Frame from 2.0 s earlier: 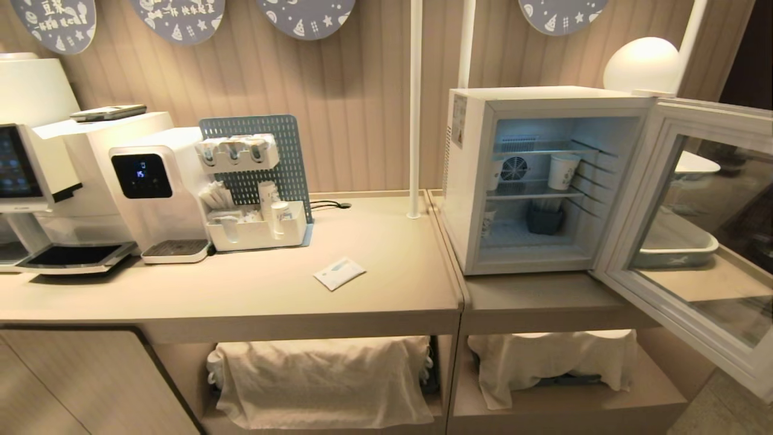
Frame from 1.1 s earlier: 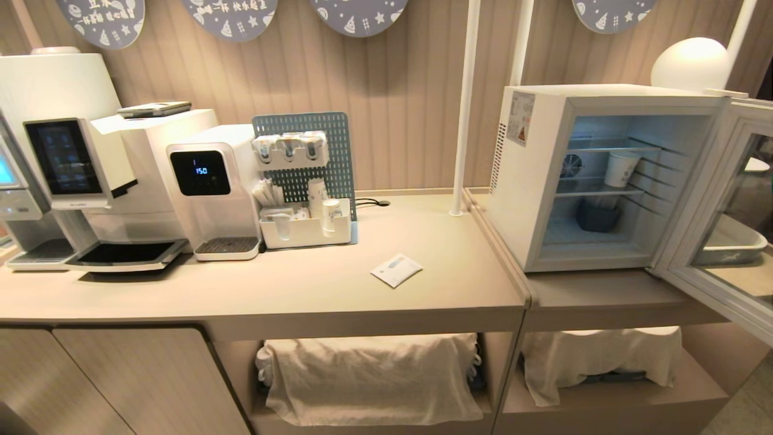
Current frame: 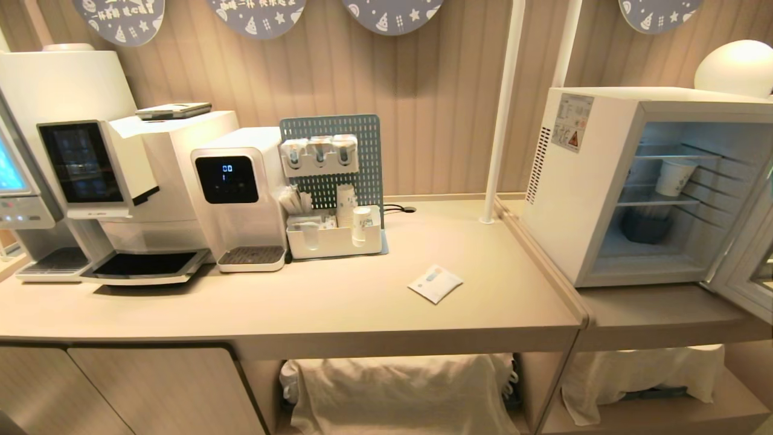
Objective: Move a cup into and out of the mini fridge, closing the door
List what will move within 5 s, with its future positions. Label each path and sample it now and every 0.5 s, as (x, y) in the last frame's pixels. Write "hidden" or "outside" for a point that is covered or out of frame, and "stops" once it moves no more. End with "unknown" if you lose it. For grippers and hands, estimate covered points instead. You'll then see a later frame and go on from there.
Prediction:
small white sealed cup: hidden hidden hidden (644, 283) (563, 287) (538, 302) stops
mini fridge glass door: (772, 255) (772, 290) (772, 302) hidden hidden hidden hidden hidden hidden hidden hidden
robot's right gripper: outside outside outside (645, 287) (547, 275) (535, 305) (536, 308) (546, 316) (600, 303) outside outside

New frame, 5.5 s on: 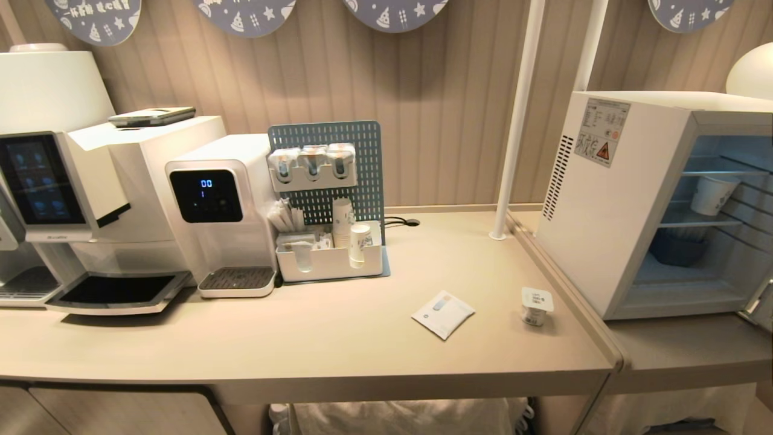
small white sealed cup: (536, 306) (528, 297) (513, 279) (485, 279) (445, 279) (407, 281) (368, 283) (330, 284) (293, 285) (263, 286) (262, 286)
mini fridge glass door: (772, 301) (772, 283) (772, 257) (770, 254) (763, 257) (736, 260) (701, 262) (663, 263) (625, 265) (594, 266) (592, 266)

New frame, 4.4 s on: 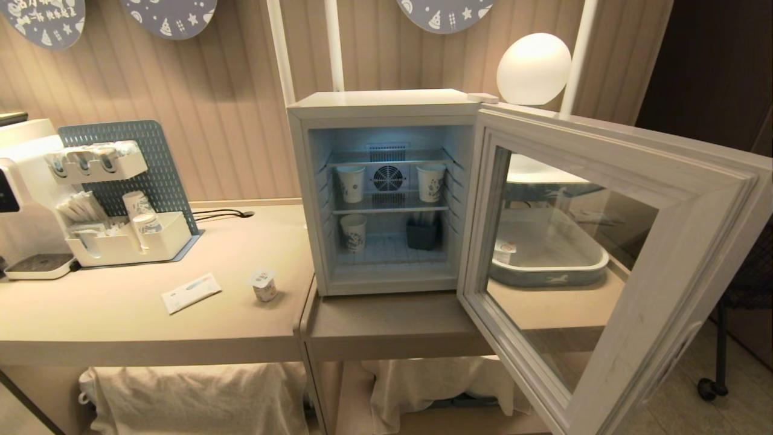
mini fridge glass door: (594, 266) (592, 266) (591, 266) (583, 266) (510, 267) (427, 253) (383, 210) stops
robot's right gripper: outside outside (763, 261) (704, 285) (615, 274) (460, 223) (406, 197) (418, 212) (586, 167) outside outside

